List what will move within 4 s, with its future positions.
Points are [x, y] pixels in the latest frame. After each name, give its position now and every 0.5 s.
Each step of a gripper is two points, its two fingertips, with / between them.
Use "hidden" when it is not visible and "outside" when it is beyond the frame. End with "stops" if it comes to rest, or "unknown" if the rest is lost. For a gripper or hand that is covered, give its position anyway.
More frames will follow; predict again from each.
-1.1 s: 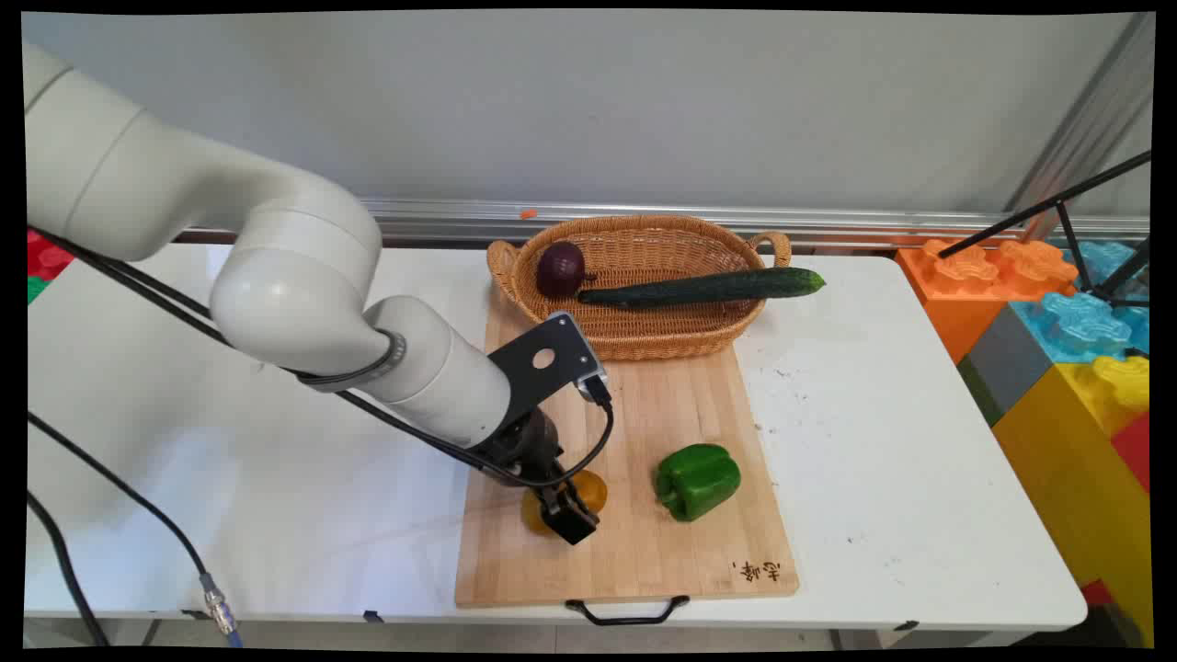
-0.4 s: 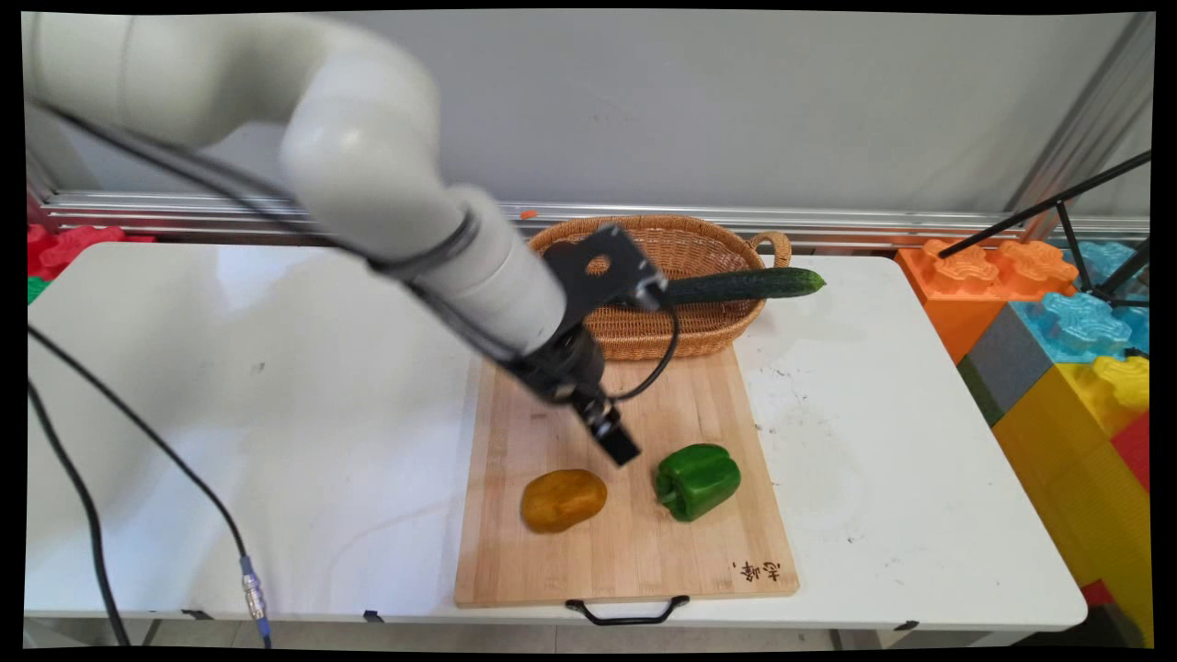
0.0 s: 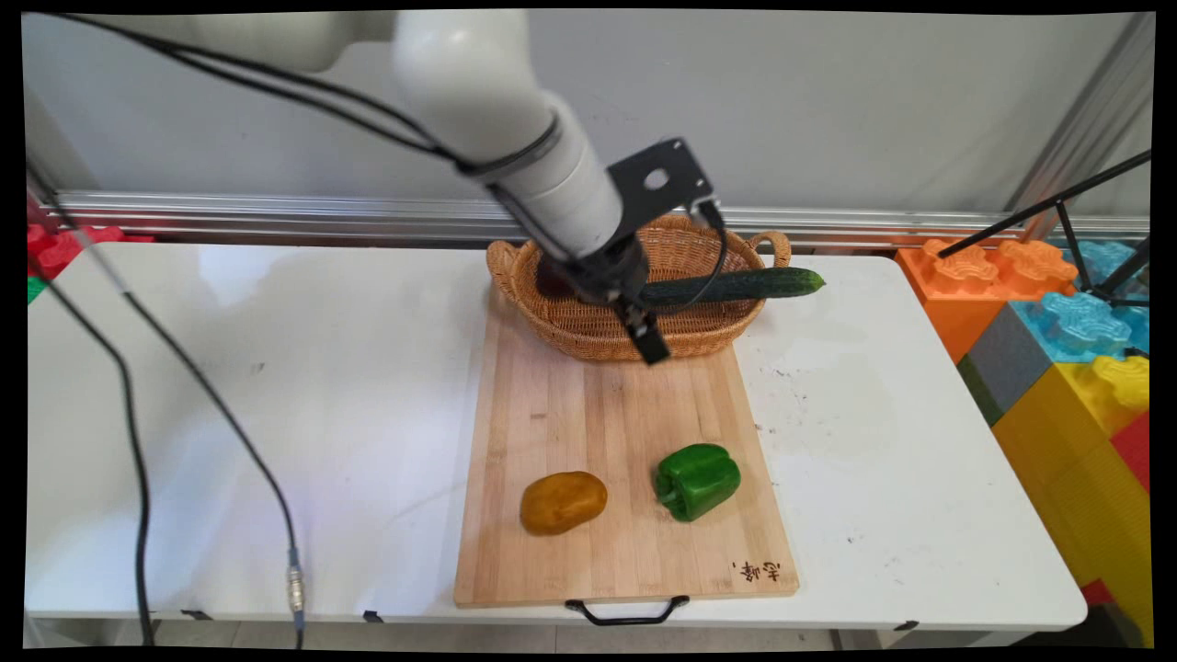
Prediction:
long green cucumber: [704, 289] [704, 289] [704, 289] [709, 278] [714, 267] [725, 259] [733, 264] [686, 330] [631, 368]
robot gripper: [657, 362]/[636, 326] [680, 309]/[665, 274] [695, 307]/[686, 272] [705, 298]/[697, 267] [715, 289]/[707, 261] [732, 282]/[724, 255] [745, 288]/[736, 259] [702, 359]/[693, 328] [645, 393]/[638, 362]

